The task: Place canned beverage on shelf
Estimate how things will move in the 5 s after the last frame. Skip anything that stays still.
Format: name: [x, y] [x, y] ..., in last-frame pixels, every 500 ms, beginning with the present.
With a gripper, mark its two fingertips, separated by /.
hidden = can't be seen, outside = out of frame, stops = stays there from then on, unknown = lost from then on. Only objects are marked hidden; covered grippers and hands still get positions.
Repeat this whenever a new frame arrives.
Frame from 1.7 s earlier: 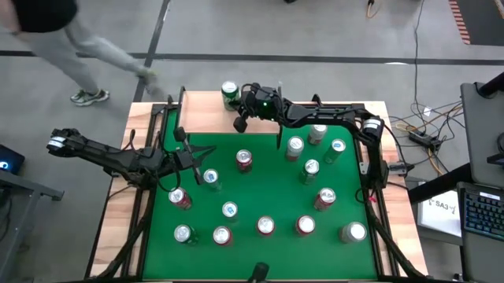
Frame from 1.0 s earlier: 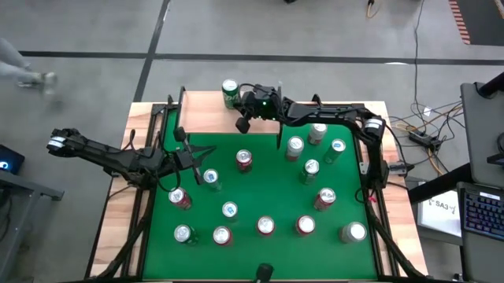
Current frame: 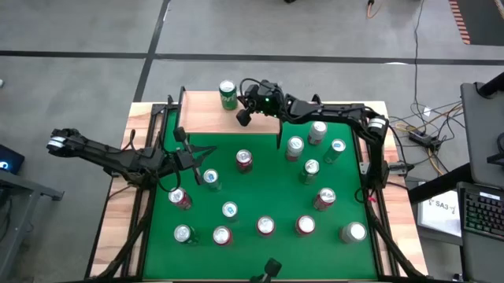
robot's left gripper: [216, 146]/[216, 146] [216, 146]/[216, 146] [216, 146]/[216, 146] [216, 146]/[216, 146] [216, 146]/[216, 146] [216, 146]/[216, 146] [216, 146]/[216, 146] [216, 146]/[216, 146] [216, 146]/[216, 146] [216, 146]/[216, 146] [226, 163]/[226, 163]
robot's right gripper: [237, 98]/[237, 98] [231, 107]/[231, 107] [229, 103]/[229, 103] [230, 100]/[230, 100] [230, 99]/[230, 99] [231, 97]/[231, 97] [229, 98]/[229, 98] [231, 94]/[231, 94] [231, 97]/[231, 97] [251, 113]/[251, 113] [286, 140]/[286, 140]

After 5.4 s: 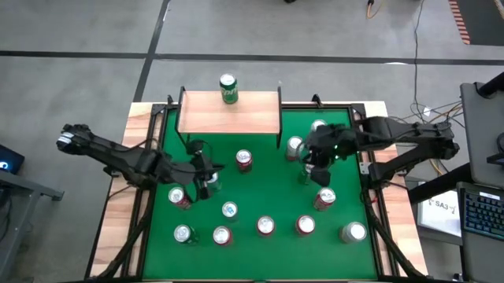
robot's left gripper: [224, 166]/[224, 166] [221, 169]/[221, 169] [217, 176]/[217, 176] [202, 176]/[204, 179] [205, 172]/[214, 182] [207, 169]/[217, 180] [207, 170]/[217, 181] [208, 172]/[218, 182] [209, 173]/[217, 181] [205, 162]/[213, 172] [209, 136]/[217, 146]
robot's right gripper: [301, 164]/[301, 164] [287, 182]/[287, 182] [275, 180]/[275, 180] stops

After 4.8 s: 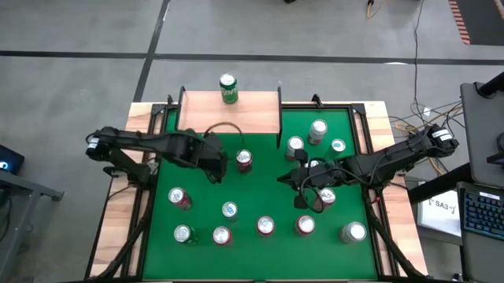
robot's left gripper: [207, 149]/[215, 160] [204, 120]/[213, 130] [204, 107]/[213, 116] [203, 103]/[212, 112] [205, 103]/[213, 112] [204, 105]/[213, 113] [203, 103]/[214, 113] [203, 102]/[215, 113] [200, 100]/[212, 111] [192, 97]/[204, 109] [211, 135]/[217, 149]

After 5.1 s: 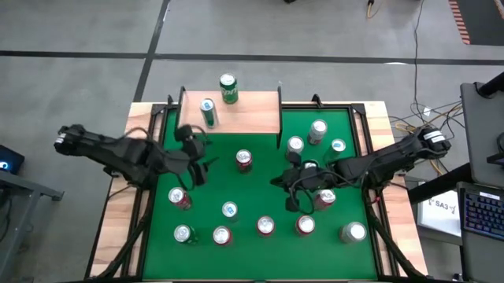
robot's left gripper: [214, 143]/[219, 156] [219, 140]/[220, 143] [218, 129]/[218, 129] [216, 125]/[216, 125] [215, 119]/[215, 119] [217, 117]/[217, 117] [212, 113]/[212, 113] [212, 115]/[212, 115] [207, 127]/[207, 127] [198, 133]/[198, 133] [188, 130]/[188, 130]
robot's right gripper: [269, 183]/[269, 183] [269, 180]/[269, 180] [268, 177]/[268, 177] [268, 173]/[268, 173] [268, 173]/[268, 173] [268, 172]/[268, 172] [268, 172]/[268, 172] [267, 165]/[267, 165] [240, 145]/[240, 145] [221, 123]/[221, 123] [212, 115]/[212, 115]

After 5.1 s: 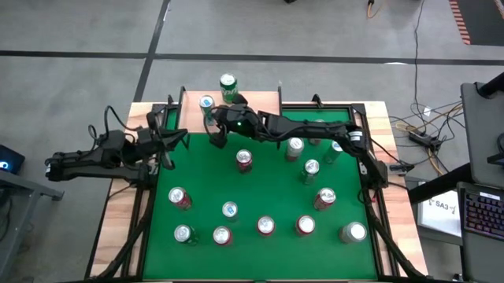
robot's left gripper: [187, 130]/[187, 130] [188, 131]/[188, 131] [188, 131]/[188, 131] [188, 131]/[188, 131] [192, 132]/[192, 132] [206, 137]/[206, 137] [209, 138]/[209, 138] [204, 137]/[204, 137] [198, 129]/[198, 129] [208, 126]/[208, 126] [210, 117]/[210, 117]
robot's right gripper: [212, 114]/[212, 114] [213, 112]/[213, 112] [214, 110]/[214, 110] [210, 114]/[210, 114] [211, 111]/[211, 111] [224, 121]/[224, 121] [244, 133]/[244, 133] [254, 142]/[254, 142] stops

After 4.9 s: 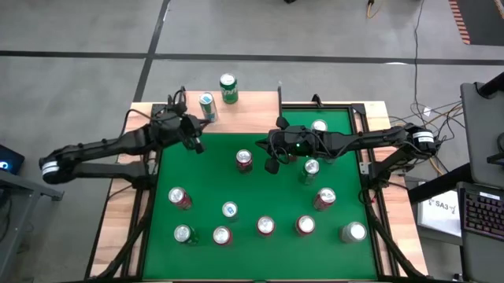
slim silver and teal can: [209, 108] [209, 105] [208, 101] [207, 99] stops
robot's left gripper: [211, 120]/[211, 120] [212, 112]/[212, 112] [212, 109]/[212, 109] [210, 107]/[210, 107] [207, 107]/[207, 107] [207, 103]/[207, 103] [207, 104]/[207, 104] [207, 107]/[207, 107] [207, 106]/[207, 106] [208, 103]/[208, 103] [208, 102]/[208, 102]

